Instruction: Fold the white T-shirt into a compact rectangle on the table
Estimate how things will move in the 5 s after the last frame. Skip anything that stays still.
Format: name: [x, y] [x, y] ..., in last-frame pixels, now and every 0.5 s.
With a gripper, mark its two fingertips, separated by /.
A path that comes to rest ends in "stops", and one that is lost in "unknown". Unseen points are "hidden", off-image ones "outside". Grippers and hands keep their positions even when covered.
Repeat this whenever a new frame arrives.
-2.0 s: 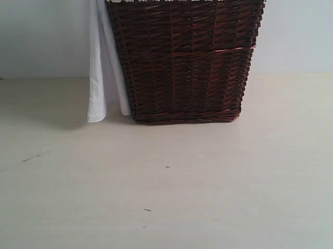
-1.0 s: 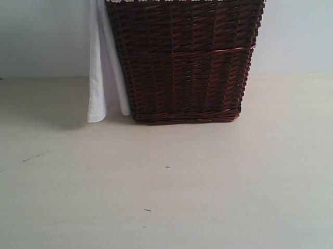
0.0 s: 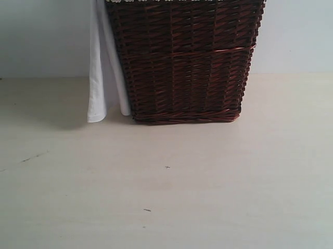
white T-shirt with red lettering: [107, 60] [107, 60] [107, 60] [107, 60] [107, 60] [107, 60] [107, 60] [107, 60] [107, 60] [98, 51] [89, 42]
robot's left gripper: outside outside outside outside outside outside [50, 3]/[87, 26] [44, 5]/[83, 29] [56, 32]/[92, 51] [71, 40]/[76, 43] outside

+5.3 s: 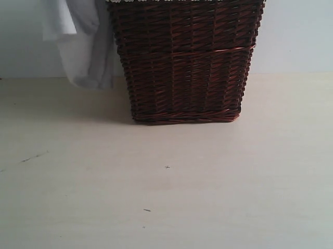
white T-shirt with red lettering: [83, 36] [28, 24] [22, 10] [37, 6] [35, 58] [39, 93] [36, 101] [39, 104] [49, 103] [55, 114] [107, 127]
dark brown wicker basket: [186, 58] [184, 59] [181, 60] [178, 62] [178, 62] [178, 62] [170, 60] [167, 60] [174, 62] stops
robot's right gripper: outside outside outside outside outside [229, 12]/[230, 12] [201, 14]/[202, 14] outside outside [129, 59]/[153, 17] outside

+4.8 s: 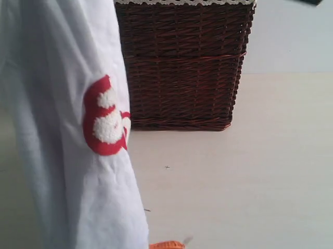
white T-shirt with red lettering: [70, 122] [141, 152] [140, 156] [120, 157] [118, 163] [118, 163] [118, 162] [97, 153] [61, 143] [34, 153] [34, 156]
robot's left gripper: outside [153, 56]/[153, 57] outside/[70, 16] [21, 23]/[66, 36] [88, 139]/[120, 162] [131, 217]/outside [129, 205]/outside [96, 236]/[96, 240] outside outside [8, 132]/[42, 143]

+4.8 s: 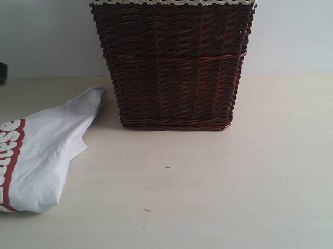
white T-shirt with red lettering: [34, 156] [34, 156] [34, 154] [33, 151] [32, 147] [31, 143] [29, 143] [14, 131] [11, 132] stops
robot's left gripper: outside [34, 160]/[63, 177] [47, 170]/[48, 170] outside outside outside/[20, 106] [4, 138]/[6, 138] outside outside outside outside

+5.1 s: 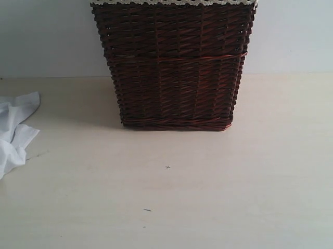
white T-shirt with red lettering: [11, 132] [11, 132] [13, 108] [20, 81] [27, 101] [33, 126] [39, 132] [46, 139] [119, 119] [179, 104] [120, 144]

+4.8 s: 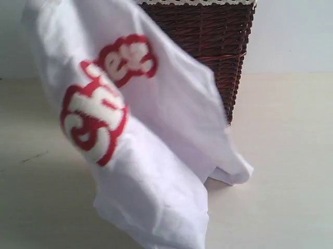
white T-shirt with red lettering: [143, 119] [86, 182] [86, 184] [86, 184] [86, 184] [86, 184] [86, 184] [87, 181] [90, 173] [92, 168] [93, 166]
robot's left gripper: outside outside outside [70, 129]/[87, 138] [70, 134]/[76, 158] [96, 156]/[94, 175] [90, 141]/[87, 164] [86, 161]/[81, 191] [88, 143]/[88, 144] [75, 76]/[75, 77] [43, 73]/[65, 78]
robot's right gripper: outside outside outside outside [216, 23]/[255, 1] [219, 19]/outside [219, 19]/outside stops

